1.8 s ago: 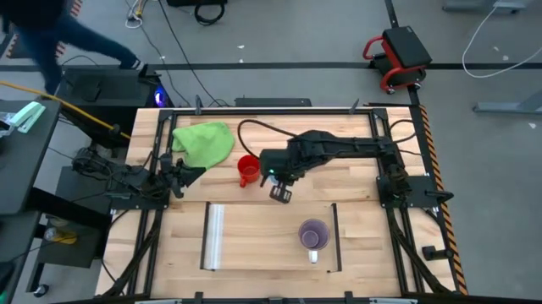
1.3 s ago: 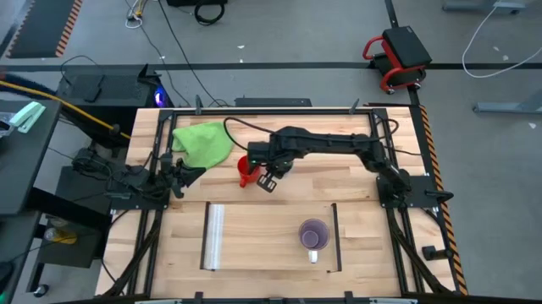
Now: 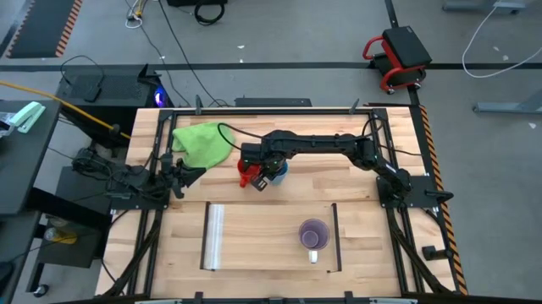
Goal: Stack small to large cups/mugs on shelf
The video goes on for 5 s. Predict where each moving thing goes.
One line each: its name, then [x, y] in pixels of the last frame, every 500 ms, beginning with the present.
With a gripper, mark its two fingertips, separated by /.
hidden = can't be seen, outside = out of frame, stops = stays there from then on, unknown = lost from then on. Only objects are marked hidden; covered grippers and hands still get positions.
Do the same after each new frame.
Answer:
robot's left gripper: [206, 169]/[206, 170] [206, 169]/[206, 170] [206, 169]/[206, 169] [206, 169]/[206, 169] [206, 169]/[206, 169] [206, 169]/[206, 169] [203, 165]/[203, 166] [196, 149]/[196, 151] [230, 145]/[232, 147] [260, 154]/[262, 156] [268, 160]/[270, 163]
robot's right gripper: [270, 175]/[271, 174] [266, 177]/[269, 174] [270, 173]/[272, 171] [271, 174]/[271, 173] [269, 176]/[272, 173] [268, 179]/[272, 174] [267, 178]/[271, 173] [276, 166]/[281, 160] [314, 165]/[319, 158] [329, 197]/[333, 190] [346, 209]/[350, 204]

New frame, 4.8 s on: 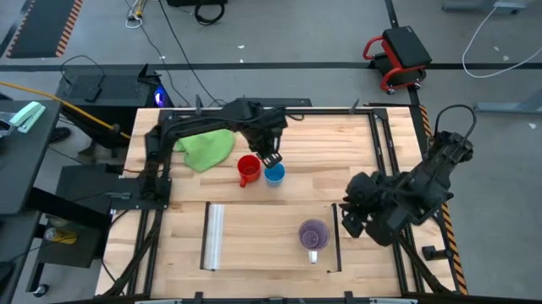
robot's left gripper: [267, 156]/[269, 158] [273, 160]/[275, 164] [272, 163]/[275, 167] [272, 164]/[274, 168] [275, 160]/[277, 164] [271, 157]/[274, 162] [270, 161]/[273, 165] [270, 162]/[272, 165] [267, 163]/[267, 163] [269, 163]/[269, 163] [267, 167]/[267, 167]
robot's right gripper: [340, 206]/[344, 200] [346, 210]/[350, 205] [350, 217]/[355, 212] [349, 222]/[354, 217] [349, 221]/[353, 216] [349, 221]/[353, 216] [349, 221]/[353, 216] [349, 221]/[353, 216] [349, 222]/[354, 217] [355, 225]/[359, 220] [360, 209]/[363, 207]

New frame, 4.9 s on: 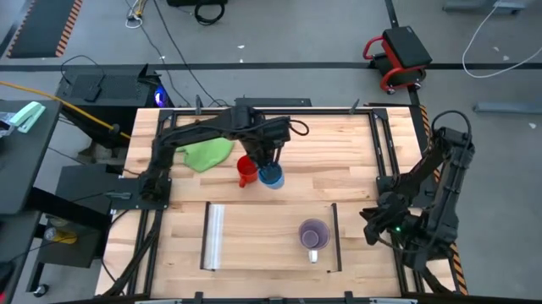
blue cup: [271, 176] [265, 203] [261, 224] [263, 224] [265, 230] [266, 233] [268, 233] [269, 231] stops
robot's left gripper: [267, 165]/[267, 165] [262, 190]/[262, 190] [258, 210]/[258, 210] [258, 212]/[258, 212] [261, 217]/[261, 217] [262, 222]/[262, 222] [265, 220]/[265, 221] [263, 215]/[263, 216] [266, 219]/[266, 221] stops
robot's right gripper: [360, 212]/[363, 210] [359, 205]/[362, 203] [359, 200]/[360, 199] [355, 197]/[356, 196] [355, 196]/[355, 196] [354, 196]/[355, 195] [353, 196]/[355, 195] [352, 194]/[354, 193] stops

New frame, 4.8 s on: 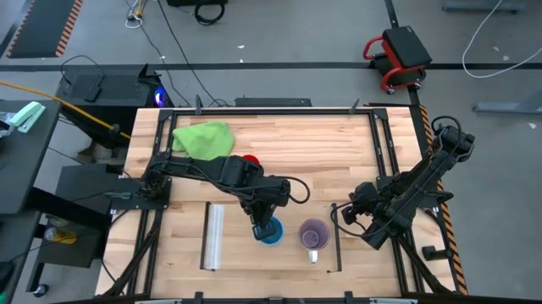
robot's left gripper: [267, 218]/[268, 221] [267, 219]/[269, 224] [265, 218]/[267, 223] [255, 180]/[257, 185] [244, 149]/[246, 153] [239, 151]/[241, 154] [250, 151]/[251, 155] [246, 155]/[247, 159] [247, 151]/[248, 155] [247, 155]/[248, 159] [249, 155]/[249, 157]
robot's right gripper: [350, 195]/[351, 194] [349, 196]/[353, 193] [348, 196]/[352, 194] [346, 200]/[350, 197] [347, 212]/[351, 209] stops

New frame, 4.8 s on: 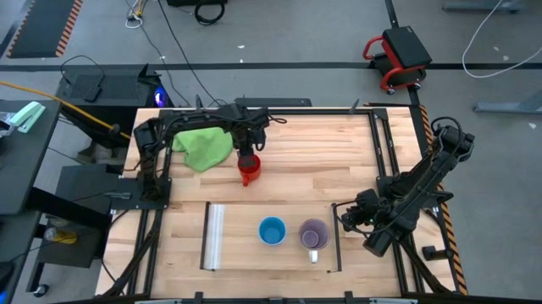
red mug: [249, 168] [249, 170] [250, 171] [261, 165] [245, 175] [241, 195] [236, 215] [233, 231] stops
robot's left gripper: [248, 155]/[249, 158] [249, 156]/[249, 156] [249, 158]/[249, 158] [257, 150]/[257, 151] [240, 163]/[240, 163] [225, 188]/[225, 188] [221, 211]/[221, 211] [229, 218]/[229, 218] stops

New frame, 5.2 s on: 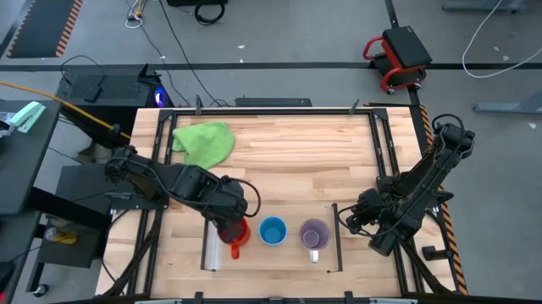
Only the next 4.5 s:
robot's left gripper: [228, 218]/[229, 219] [228, 220]/[229, 221] [229, 220]/[230, 221] [228, 218]/[231, 223] [229, 221]/[232, 226] [227, 219]/[230, 224] [226, 199]/[228, 205] [222, 156]/[224, 161] [217, 151]/[219, 155] [186, 134]/[186, 139]
robot's right gripper: [352, 209]/[355, 207] [352, 209]/[355, 207] [352, 209]/[355, 207] [352, 209]/[355, 207] [352, 209]/[355, 207] [352, 209]/[355, 207] [351, 211]/[355, 209] [350, 219]/[354, 216] [351, 219]/[354, 215] [369, 206]/[369, 199]

